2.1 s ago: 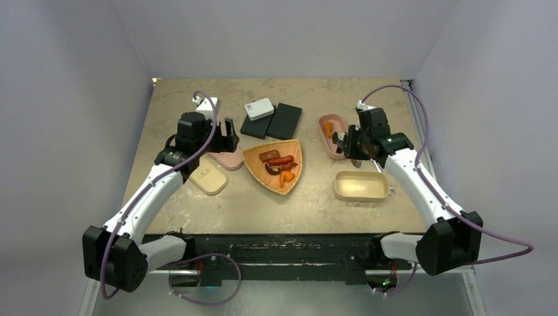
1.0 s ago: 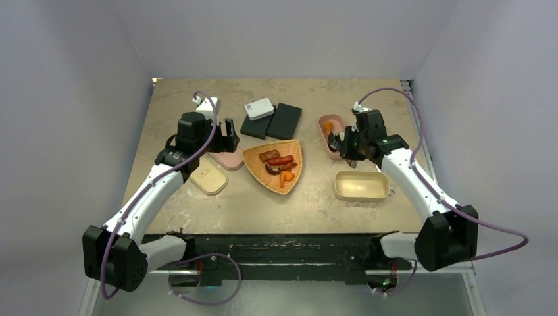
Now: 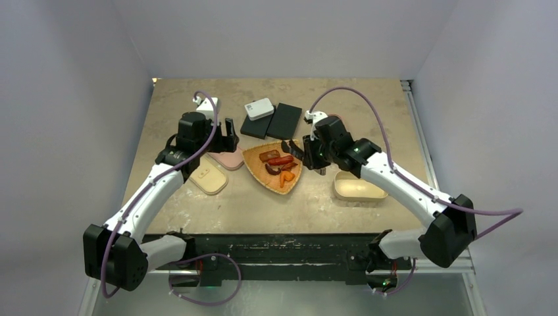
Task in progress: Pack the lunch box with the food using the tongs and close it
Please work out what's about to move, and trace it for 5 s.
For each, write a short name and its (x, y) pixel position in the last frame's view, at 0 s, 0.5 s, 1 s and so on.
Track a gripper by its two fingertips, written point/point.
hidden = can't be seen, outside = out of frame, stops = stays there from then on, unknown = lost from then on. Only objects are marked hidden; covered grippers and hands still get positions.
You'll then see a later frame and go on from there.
metal tongs with black tips: (305, 158) (305, 166) (308, 173) (309, 177) (309, 181) (309, 185) (306, 184) (305, 185) (302, 186) (302, 183) (304, 179)
robot's right gripper: (304, 162)/(309, 160) (303, 168)/(308, 166) (308, 176)/(314, 173) (308, 182)/(314, 179) (309, 190)/(316, 187) (308, 190)/(314, 187) (306, 188)/(312, 185) (303, 189)/(308, 186) (303, 190)/(308, 187) (302, 187)/(306, 185) (306, 181)/(309, 179)

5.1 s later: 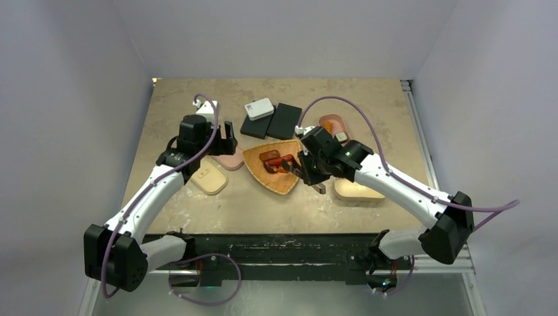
metal tongs with black tips: (305, 177) (311, 175) (324, 175) (339, 176) (349, 179) (351, 182) stops
orange chicken wing: (284, 168) (294, 164) (310, 161) (327, 161) (338, 163) (340, 167) (338, 168) (336, 168) (336, 168) (337, 168) (339, 175)
robot's right gripper: (306, 180)/(310, 179) (311, 177)/(315, 176) (324, 176)/(329, 176) (336, 178)/(340, 178) (351, 180)/(355, 181) (352, 186)/(356, 187) stops

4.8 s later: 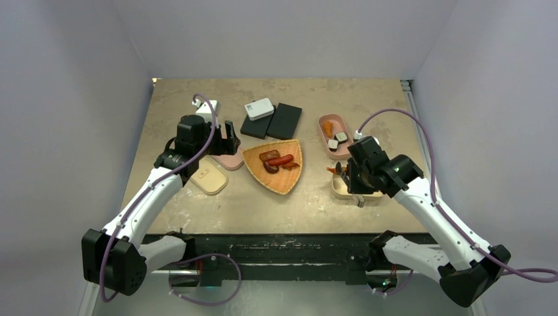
metal tongs with black tips: (350, 186) (351, 186) (347, 182) (337, 178) (327, 173) (318, 169) (306, 169) (304, 171) (304, 174) (301, 178) (301, 180)
cream lunch box: (358, 185) (357, 185) (357, 186) (349, 182) (340, 178) (331, 174) stops
orange chicken wing: (337, 170) (343, 186) (344, 186) (335, 182) (326, 177) (317, 173) (316, 173) (316, 173) hidden hidden hidden
robot's right gripper: (350, 188)/(355, 189) (348, 188)/(357, 188) (345, 185)/(353, 185) (337, 188)/(344, 189) (324, 183)/(329, 183) (316, 173)/(320, 173) (303, 172)/(308, 171) (303, 172)/(310, 170) (304, 177)/(311, 175) stops

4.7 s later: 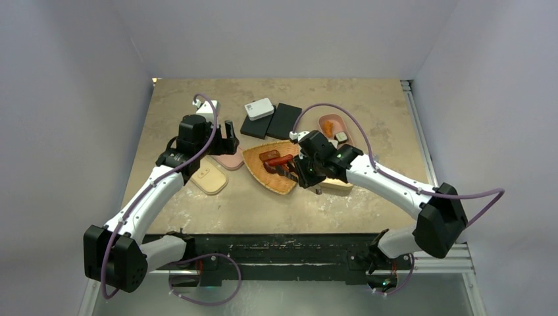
metal tongs with black tips: (301, 180) (301, 179) (301, 179) (301, 177) (306, 167) (325, 147) (341, 134) (343, 133) (343, 134) (343, 134) (307, 153)
small reddish-brown meat piece: (288, 167) (287, 166) (287, 165) (286, 164) (293, 152) (316, 130) (336, 116) (338, 118) (338, 122) (337, 126) hidden
robot's right gripper: (301, 183)/(307, 180) (302, 182)/(307, 179) (301, 184)/(306, 182) (302, 181)/(304, 180) (303, 176)/(306, 175) (328, 146)/(331, 146) (340, 137)/(343, 137) (343, 139)/(345, 139) (341, 140)/(346, 140) (341, 139)/(346, 138) (302, 164)/(306, 162)

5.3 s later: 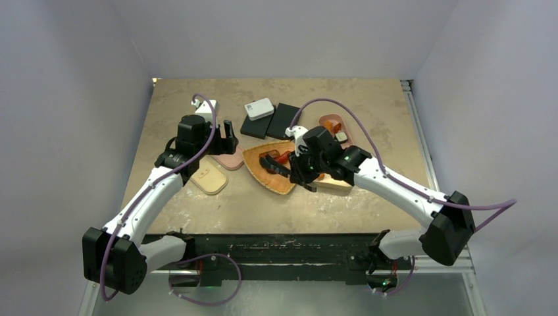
metal tongs with black tips: (289, 175) (289, 178) (289, 177) (290, 176) (295, 176) (300, 176) (305, 176) (316, 178) (327, 179) (334, 179) (335, 179)
dark curved food piece: (270, 168) (270, 168) (270, 167) (273, 166) (279, 165) (285, 163) (291, 161) (304, 163) (318, 163) (327, 163) (328, 164)
robot's right gripper: (291, 179)/(295, 176) (291, 183)/(295, 180) (291, 181)/(294, 179) (288, 179)/(292, 177) (287, 180)/(290, 178) (287, 177)/(289, 176) (297, 176)/(300, 175) (324, 182)/(327, 182) (331, 182)/(334, 182) stops

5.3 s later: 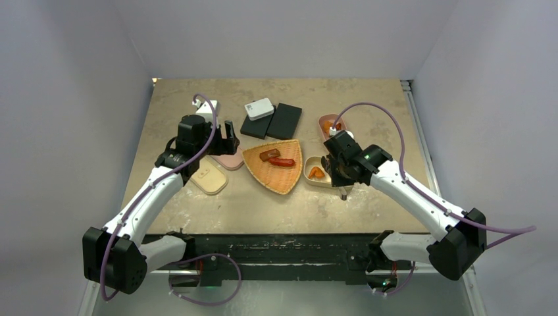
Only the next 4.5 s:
metal tongs with black tips: (335, 179) (333, 187) (330, 204) (330, 207) (330, 207) (330, 207) (328, 204) (317, 199) (297, 191) (283, 186)
robot's left gripper: (218, 140)/(238, 141) (218, 140)/(238, 141) (218, 140)/(238, 141) (218, 140)/(238, 141) (218, 140)/(238, 141) (218, 140)/(238, 141) (221, 139)/(241, 141) (242, 150)/(257, 151) (267, 154)/(278, 156) (270, 153)/(280, 155)
robot's right gripper: (335, 182)/(338, 182) (334, 182)/(337, 182) (327, 182)/(338, 181) (322, 189)/(335, 190) (322, 190)/(337, 192) (324, 198)/(341, 201) (321, 199)/(334, 202) (316, 192)/(322, 192) (279, 180)/(283, 177) (272, 181)/(276, 177)

